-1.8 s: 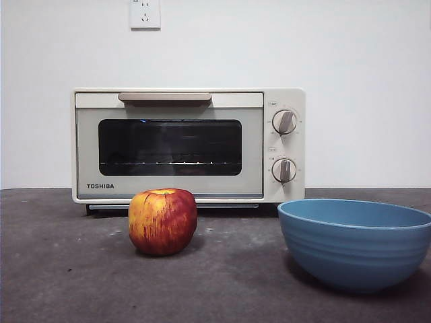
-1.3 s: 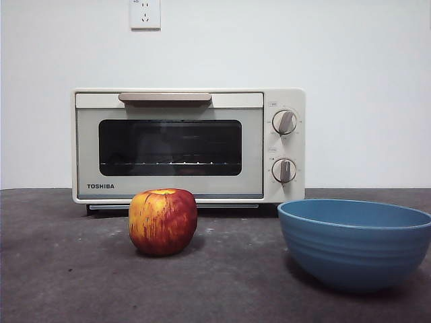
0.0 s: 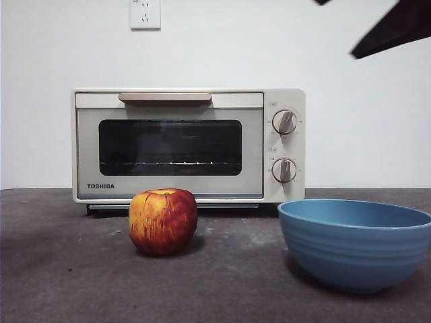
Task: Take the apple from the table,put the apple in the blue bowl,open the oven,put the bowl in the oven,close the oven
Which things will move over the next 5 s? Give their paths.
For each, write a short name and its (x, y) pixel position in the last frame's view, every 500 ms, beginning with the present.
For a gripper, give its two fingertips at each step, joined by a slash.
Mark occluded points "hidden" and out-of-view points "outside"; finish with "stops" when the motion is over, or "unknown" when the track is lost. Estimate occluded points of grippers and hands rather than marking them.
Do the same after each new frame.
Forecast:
red and yellow apple: (164, 222) (164, 222) (164, 222) (164, 222) (183, 145) (250, 129) (338, 193) (345, 222) (345, 231) stops
left gripper: outside outside outside outside outside outside outside outside (3, 18)/(9, 11) (74, 36)/(78, 30) (127, 61)/(130, 57)
right gripper: (319, 3)/(354, 56) (165, 90)/(220, 118) (124, 196)/(185, 195) (130, 231)/(193, 221) (153, 154)/(212, 155) (217, 141)/(281, 139) (304, 218)/(375, 198) (316, 242)/(384, 228) (304, 152)/(363, 150) (384, 97)/(414, 103) (423, 127)/(430, 132)

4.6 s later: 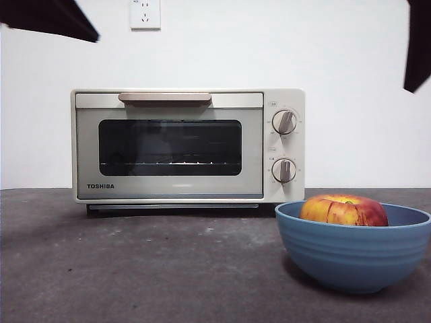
red and yellow apple: (345, 232) (345, 232) (345, 232) (345, 232) (345, 232) (345, 232) (347, 232) (321, 189) (253, 127) (206, 135) (206, 140)
blue bowl: (354, 246) (354, 246) (354, 246) (354, 246) (354, 246) (354, 246) (357, 246) (328, 203) (256, 139) (205, 142) (206, 148)
oven door with glass window: (170, 145) (170, 145) (170, 145) (166, 149) (160, 183) (156, 207) stops
left gripper: (95, 42)/(99, 36) (136, 66)/(139, 62) (152, 93)/(156, 90) (163, 108)/(167, 104) (152, 138)/(156, 134) (117, 90)/(122, 87) (62, 62)/(68, 57) (20, 79)/(27, 73) (15, 82)/(23, 76) stops
right gripper: (409, 91)/(430, 98) (426, 136)/(430, 141) (427, 136)/(430, 141) (429, 134)/(430, 139) (427, 140)/(430, 146) (408, 175)/(430, 180) (399, 216)/(429, 219) (370, 197)/(391, 199) (296, 137)/(305, 138) (241, 140)/(246, 141) (241, 146)/(244, 147)

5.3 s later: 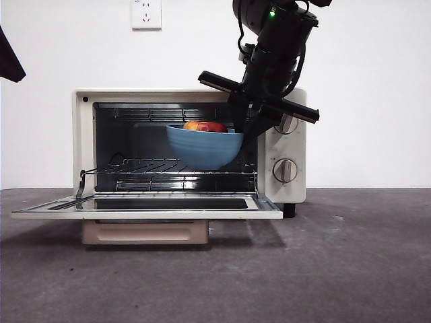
oven door with glass window: (156, 207) (156, 207) (156, 207) (156, 207) (157, 206) (158, 205) (163, 168) (170, 145) stops
left gripper: (17, 81)/(26, 75) (17, 81)/(26, 75) (23, 83)/(30, 77) (26, 139)/(31, 133) (35, 190)/(40, 184) (50, 222)/(54, 216) (72, 183)/(75, 178) (84, 134)/(87, 130) (64, 94)/(67, 90) (24, 49)/(29, 43) (1, 26)/(7, 20)
right gripper: (239, 145)/(242, 147) (227, 139)/(241, 147) (237, 74)/(255, 80) outside outside (348, 24)/(368, 33) (348, 24)/(368, 33) (344, 22)/(365, 31) (316, 29)/(336, 40) (284, 41)/(297, 50) (279, 39)/(284, 44)

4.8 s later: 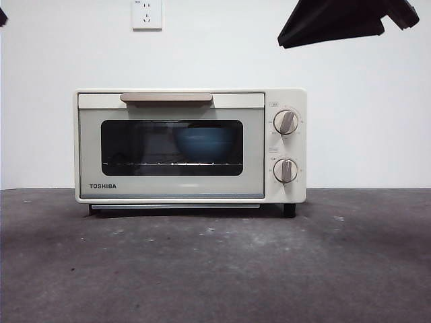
right gripper: (279, 42)/(284, 47) (278, 36)/(283, 40) (278, 34)/(283, 38) (278, 34)/(283, 38) (278, 34)/(283, 38) (278, 34)/(283, 38) (278, 34)/(283, 38) (278, 34)/(283, 38) (278, 34)/(283, 38) outside outside

